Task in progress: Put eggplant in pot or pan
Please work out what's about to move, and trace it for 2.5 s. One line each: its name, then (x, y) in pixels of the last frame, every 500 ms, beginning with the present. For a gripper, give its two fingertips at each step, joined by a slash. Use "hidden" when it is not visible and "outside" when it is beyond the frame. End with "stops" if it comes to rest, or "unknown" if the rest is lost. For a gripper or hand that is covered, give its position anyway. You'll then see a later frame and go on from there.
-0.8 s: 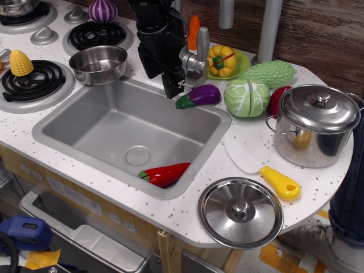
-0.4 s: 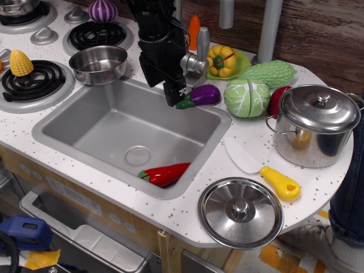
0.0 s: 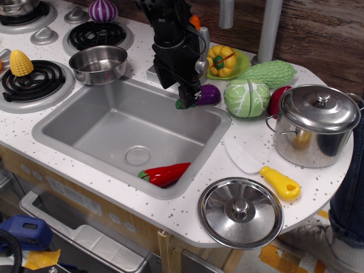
purple toy eggplant: (200, 97) (200, 97) (201, 97) (195, 95) (168, 84) (141, 74)
black robot gripper: (166, 88)/(186, 107) (175, 97)/(193, 115) (183, 101)/(194, 113) (179, 101)/(186, 110) (150, 89)/(158, 98) (122, 78)/(129, 85)

